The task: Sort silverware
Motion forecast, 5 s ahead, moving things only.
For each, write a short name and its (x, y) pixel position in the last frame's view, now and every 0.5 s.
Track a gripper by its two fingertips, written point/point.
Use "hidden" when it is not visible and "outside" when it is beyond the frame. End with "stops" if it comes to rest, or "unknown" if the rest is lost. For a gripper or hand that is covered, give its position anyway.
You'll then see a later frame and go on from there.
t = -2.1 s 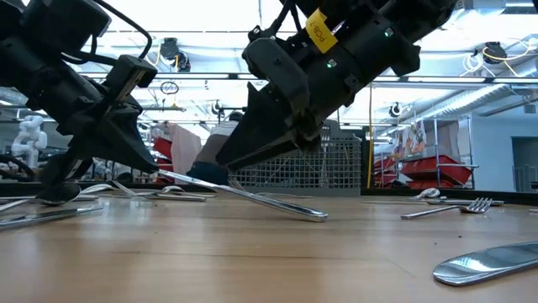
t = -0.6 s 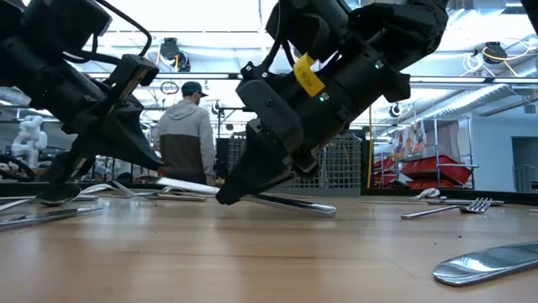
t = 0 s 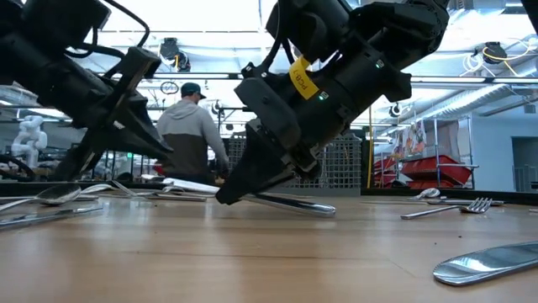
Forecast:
silver table knife: (248, 198) (224, 173) (219, 140) (230, 110) (240, 72) (250, 35) (260, 32) (253, 48) (247, 64) (241, 79) (235, 90)
robot's left gripper: (170, 155)/(174, 149) (181, 83)/(183, 76) (176, 60)/(177, 54) (174, 55)/(176, 49) (173, 51)/(174, 44) (173, 51)/(174, 44) (173, 51)/(174, 45) (173, 51)/(174, 45) (172, 53)/(174, 47) stops
robot's right gripper: (224, 189)/(225, 189) (208, 164)/(210, 165) (202, 127)/(203, 128) (218, 107)/(219, 108) (230, 64)/(230, 65) (254, 6)/(255, 7) (267, 18)/(267, 19) (241, 36)/(242, 37) (243, 49)/(244, 50) (243, 74)/(244, 74) (234, 85)/(235, 85)

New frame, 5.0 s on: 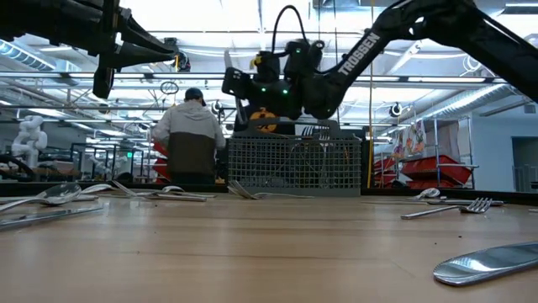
silver table knife: (235, 90) (233, 103) (236, 112) (238, 119) (241, 122) (241, 123) (242, 122) (241, 120) stops
robot's right gripper: (234, 85)/(235, 85) (234, 95)/(235, 96) (234, 102)/(235, 102) (240, 109)/(241, 110) (242, 110)/(243, 111) (241, 110)/(244, 111) (241, 109)/(244, 111) stops

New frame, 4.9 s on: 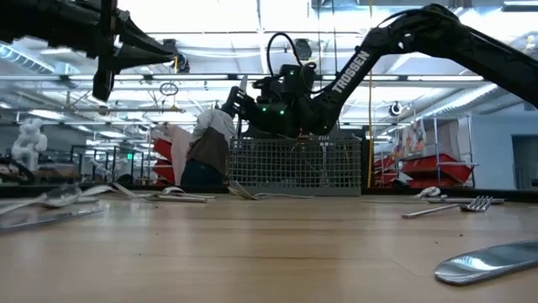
silver table knife: (240, 116) (242, 116) (244, 113) (244, 96) (240, 76) (255, 83) (247, 92) (250, 101) (248, 114) (246, 124) (245, 150)
robot's right gripper: (241, 107)/(244, 109) (241, 102)/(245, 104) (246, 106)/(246, 106) (249, 91)/(249, 91) (234, 70)/(234, 70) (253, 78)/(253, 78) (252, 90)/(252, 90) (253, 95)/(253, 95) (250, 112)/(250, 112) (247, 120)/(247, 120) (246, 121)/(248, 123)

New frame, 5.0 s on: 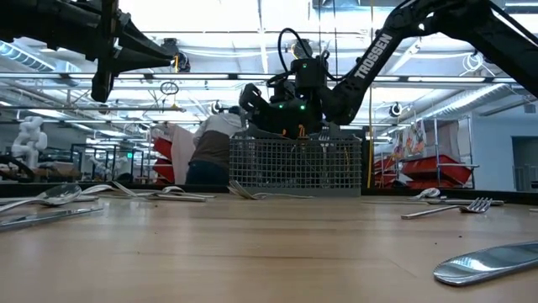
silver fork: (448, 209) (448, 209) (448, 209) (448, 209) (448, 209) (448, 209) (449, 208) (443, 191) (403, 127) (361, 90) (340, 110)
robot's left gripper: (171, 61)/(172, 55) (171, 60)/(173, 54) (172, 57)/(173, 51) (172, 52)/(173, 46) (171, 54)/(171, 48) (171, 61)/(171, 55) (168, 70)/(169, 64) (167, 73)/(168, 68) (167, 74)/(168, 69) (167, 75)/(168, 70) (163, 88)/(164, 84)
robot's right gripper: (246, 121)/(248, 123) (242, 101)/(244, 103) (275, 41)/(277, 42) (407, 109)/(408, 111) (477, 141)/(468, 148) (472, 189)/(451, 189) (470, 228)/(459, 226) (456, 205)/(456, 205) (380, 96)/(380, 96) (360, 80)/(360, 80) (343, 109)/(343, 109)

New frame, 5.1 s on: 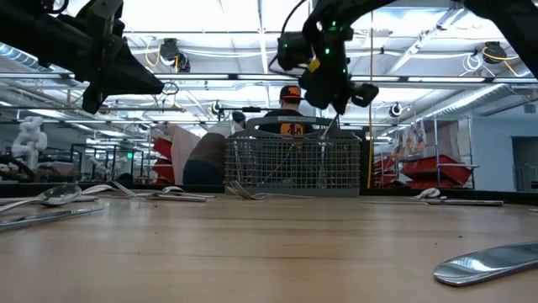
silver fork: (337, 117) (335, 125) (333, 136) (331, 147) (330, 154) stops
robot's right gripper: (342, 113)/(342, 113) (342, 121)/(342, 121) (348, 131)/(348, 131) (349, 134)/(345, 133) (339, 117)/(331, 114) (372, 62)/(377, 59) (412, 133)/(423, 132) (410, 162)/(422, 164) (398, 180)/(414, 184) (406, 179)/(426, 185) (412, 188)/(432, 193)

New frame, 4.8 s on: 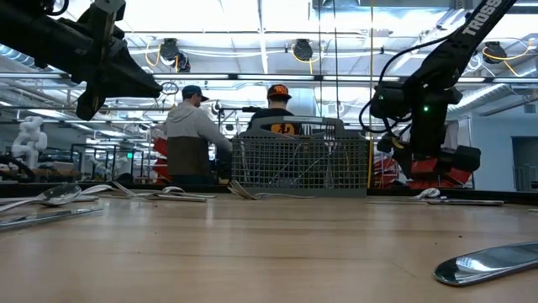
silver spoon: (424, 195) (424, 195) (419, 190) (388, 153) (356, 79) (298, 48) (275, 65) (263, 84) (259, 105) (261, 107) (261, 109)
robot's left gripper: (160, 93)/(162, 88) (160, 93)/(162, 88) (158, 99)/(160, 94) (158, 98)/(160, 94) (158, 98)/(160, 93) (158, 98)/(160, 94) (158, 98)/(160, 94) (155, 103)/(157, 99) (153, 107)/(155, 104) stops
robot's right gripper: (412, 180)/(432, 185) (415, 202)/(432, 205) (422, 201)/(422, 202) (394, 145)/(394, 145) (360, 63)/(360, 63) (285, 45)/(285, 45) (279, 62)/(279, 62) (256, 75)/(256, 75) (260, 97)/(260, 97) (262, 99)/(262, 99) (263, 108)/(263, 108)

